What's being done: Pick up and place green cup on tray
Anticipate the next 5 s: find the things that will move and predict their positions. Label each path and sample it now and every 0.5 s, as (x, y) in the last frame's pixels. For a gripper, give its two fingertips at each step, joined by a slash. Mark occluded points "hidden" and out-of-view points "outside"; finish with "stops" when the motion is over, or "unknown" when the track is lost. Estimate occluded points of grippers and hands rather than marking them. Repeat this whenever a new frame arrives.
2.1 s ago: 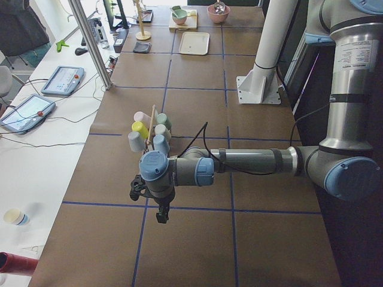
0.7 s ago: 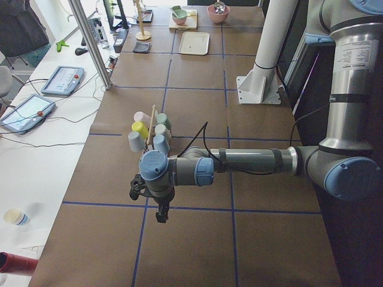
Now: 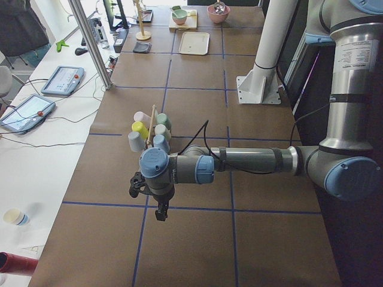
robot's right gripper: (186, 2)/outside (186, 4)/(186, 0) (187, 12)/(188, 9) (193, 24)/(194, 20) (196, 32)/(198, 28) (198, 35)/(198, 31) (198, 36)/(198, 32) (198, 36)/(199, 34) (198, 35)/(198, 35) (197, 34)/(198, 34) (194, 29)/(194, 28)

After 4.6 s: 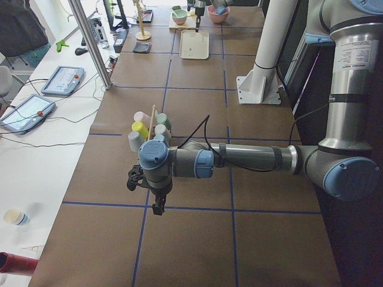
cream tray: (194, 44) (189, 51) (183, 58) (181, 68) (183, 80) (185, 83) (186, 86) stops
robot's left gripper: (162, 211)/(168, 189) (162, 210)/(167, 189) (161, 210)/(167, 188) (161, 210)/(167, 188) (161, 210)/(167, 188) (161, 210)/(167, 188) (159, 208)/(166, 187) (151, 187)/(161, 168) (148, 154)/(162, 140) (149, 130)/(165, 122) (154, 115)/(171, 115)
robot's right gripper: (197, 33)/(197, 33) (192, 28)/(192, 28) (187, 42)/(187, 41) (186, 58)/(186, 57) (188, 67)/(189, 66) (191, 70)/(191, 69) (190, 70)/(191, 67) (185, 62)/(187, 58) (183, 49)/(186, 44) (184, 43)/(187, 37) (184, 40)/(186, 34)

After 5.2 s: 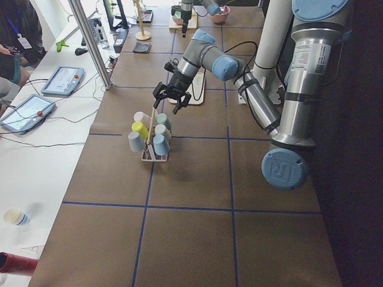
robot's left gripper: (155, 108)/(173, 113) (164, 91)/(180, 103) (166, 96)/(180, 108) (170, 105)/(182, 115) (172, 109)/(183, 119) (169, 113)/(179, 123) (166, 113)/(175, 123) (161, 113)/(170, 123) (160, 113)/(168, 124) stops

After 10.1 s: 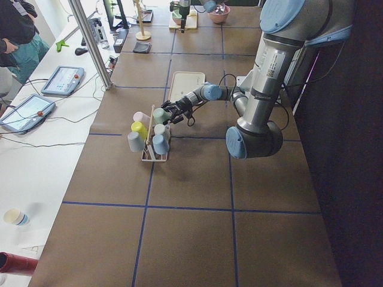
green cup: (160, 117) (160, 114) (161, 110) (162, 107) (165, 99) (169, 90) (173, 81) (176, 79) (179, 78) (183, 76) (186, 76)
robot's left gripper: (157, 116)/(163, 124) (157, 113)/(163, 121) (158, 112)/(164, 119) (159, 108)/(165, 116) (160, 97)/(166, 106) (163, 83)/(169, 93) (167, 78)/(174, 88) (170, 75)/(177, 82) (173, 76)/(180, 79) (177, 76)/(183, 75) (182, 77)/(187, 73)

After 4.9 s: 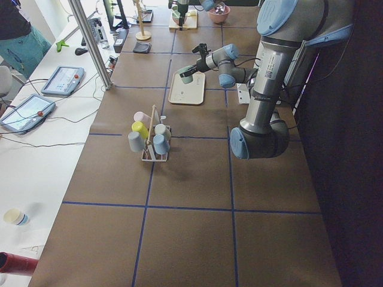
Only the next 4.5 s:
robot's left gripper: (181, 76)/(186, 72) (182, 83)/(186, 78) (183, 83)/(187, 77) (184, 83)/(188, 76) (184, 81)/(187, 75) (182, 83)/(185, 77) (181, 84)/(184, 78) (180, 82)/(183, 76) (177, 81)/(181, 75) (177, 81)/(181, 74)

